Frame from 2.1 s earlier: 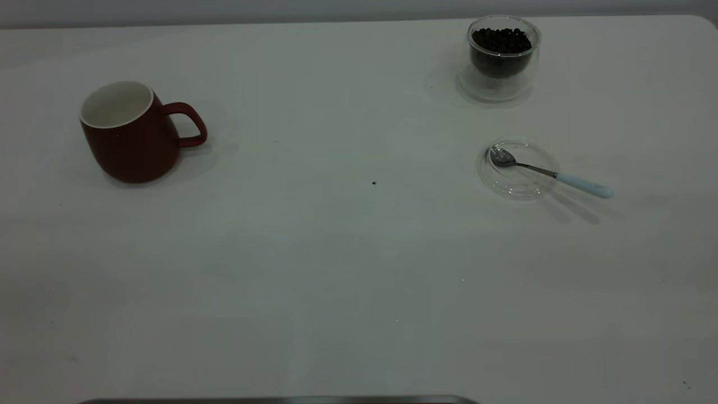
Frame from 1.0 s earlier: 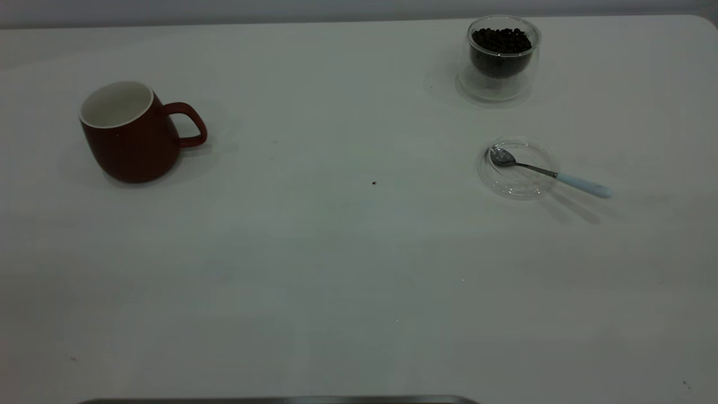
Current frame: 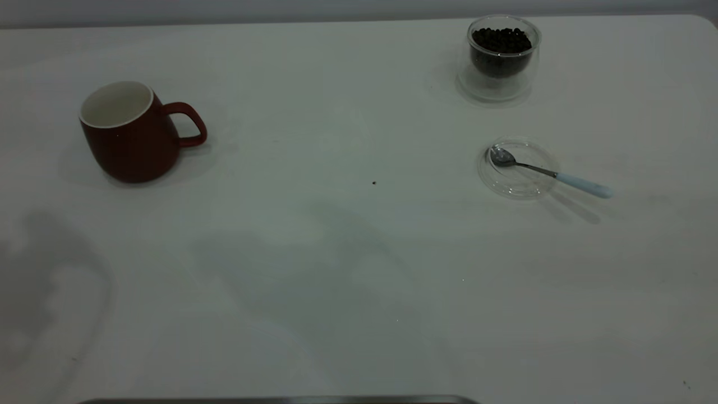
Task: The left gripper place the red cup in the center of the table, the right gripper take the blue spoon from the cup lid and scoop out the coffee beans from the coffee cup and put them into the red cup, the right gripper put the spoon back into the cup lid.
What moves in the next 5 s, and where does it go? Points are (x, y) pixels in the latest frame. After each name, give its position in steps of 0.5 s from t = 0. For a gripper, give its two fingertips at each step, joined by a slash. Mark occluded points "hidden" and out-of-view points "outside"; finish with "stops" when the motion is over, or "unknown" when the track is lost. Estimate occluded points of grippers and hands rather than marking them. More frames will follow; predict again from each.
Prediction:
red cup: (138, 131) (138, 131) (138, 131) (179, 130) (265, 122) (310, 117) stops
robot's left gripper: outside outside (27, 92)/(31, 129) (102, 110)/(100, 148) (220, 91)/(222, 132) (248, 57)/(259, 99) outside outside outside outside outside

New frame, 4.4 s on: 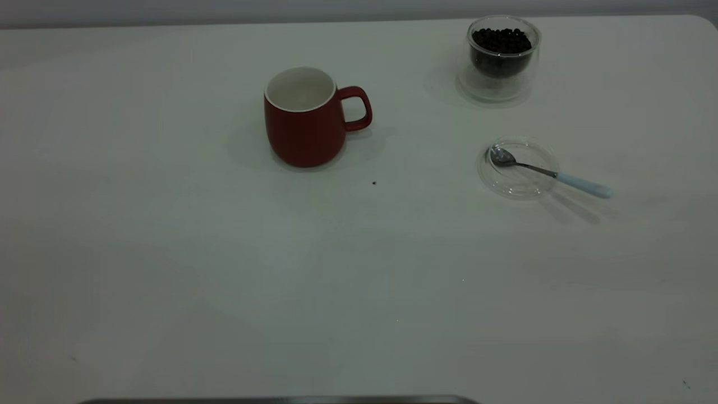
robot's right gripper: outside outside outside outside outside outside outside (613, 106)/(648, 154) (612, 153)/(637, 203) (589, 168)/(605, 215) (582, 163)/(596, 206)

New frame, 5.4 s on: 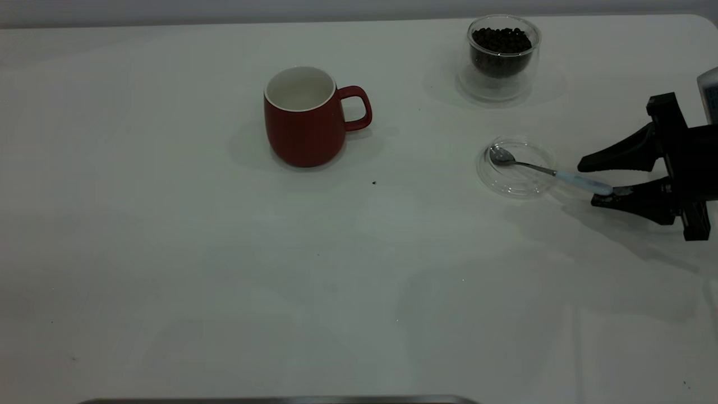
blue-handled spoon: (550, 172) (548, 164) (545, 157) (545, 149) (560, 124) (597, 53) (605, 4) (576, 15) (547, 26) (535, 32) (533, 39)
clear cup lid: (517, 167) (513, 164) (509, 161) (507, 158) stops
robot's right gripper: (584, 168)/(595, 202) (586, 153)/(597, 186) (589, 141)/(599, 170) (591, 149)/(594, 157) (617, 118)/(621, 126) (662, 24)/(667, 32) outside outside (585, 10)/(591, 14) (570, 12)/(575, 18) (570, 30)/(574, 37)

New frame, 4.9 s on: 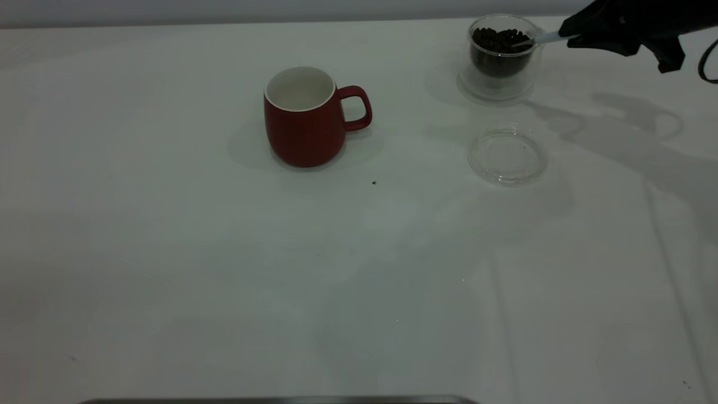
blue-handled spoon: (531, 42) (542, 29) (545, 24) (541, 16) hidden hidden (386, 9) (369, 41) (363, 63) (350, 57) (416, 61)
spoonful of coffee beans: (491, 42) (494, 35) (496, 30) (491, 21) (486, 0) (411, 1) (337, 13) (312, 51) (309, 82) hidden hidden
robot's right gripper: (566, 31)/(571, 38) (586, 18)/(589, 26) (592, 14)/(595, 22) (589, 8)/(591, 16) outside outside outside/(452, 8) (407, 33)/(411, 42) (411, 48)/(416, 54) (405, 51)/(410, 53) (453, 49)/(456, 57)

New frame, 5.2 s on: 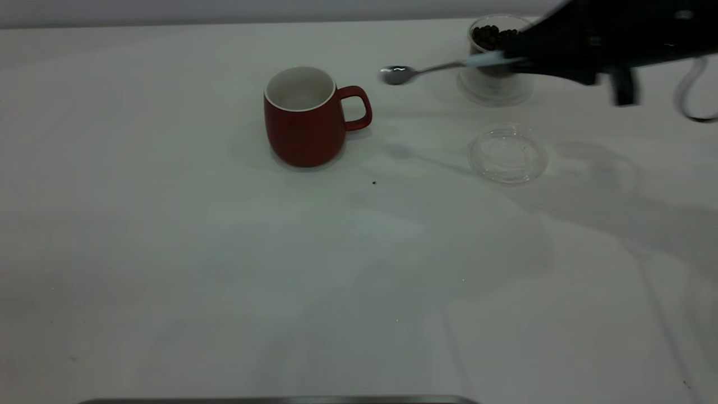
blue-handled spoon: (451, 65) (493, 97) (535, 128) (556, 144) (549, 138) (543, 133) (541, 131) (537, 135) (533, 142) (530, 149) (528, 151)
robot's right gripper: (507, 54)/(510, 62) (618, 124)/(621, 133) (627, 138)/(631, 146) (597, 137)/(600, 145) (589, 127)/(591, 135) (589, 127)/(591, 135) (589, 127)/(591, 135) (589, 128)/(591, 136) (577, 139)/(581, 149) (573, 124)/(587, 167) (609, 141)/(640, 180)

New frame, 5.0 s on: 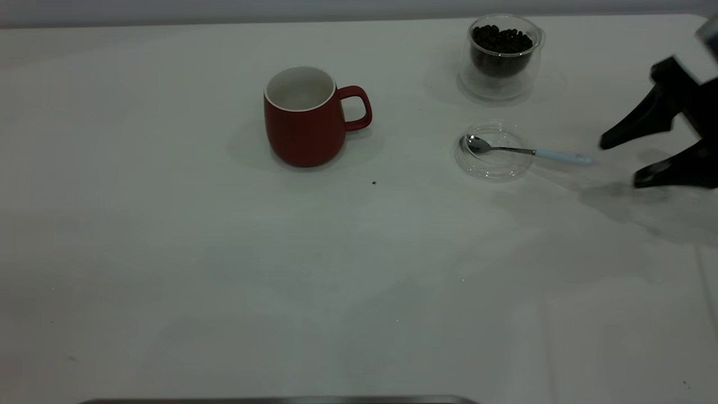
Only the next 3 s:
robot's right gripper: (603, 146)/(633, 185) outside outside outside outside outside outside

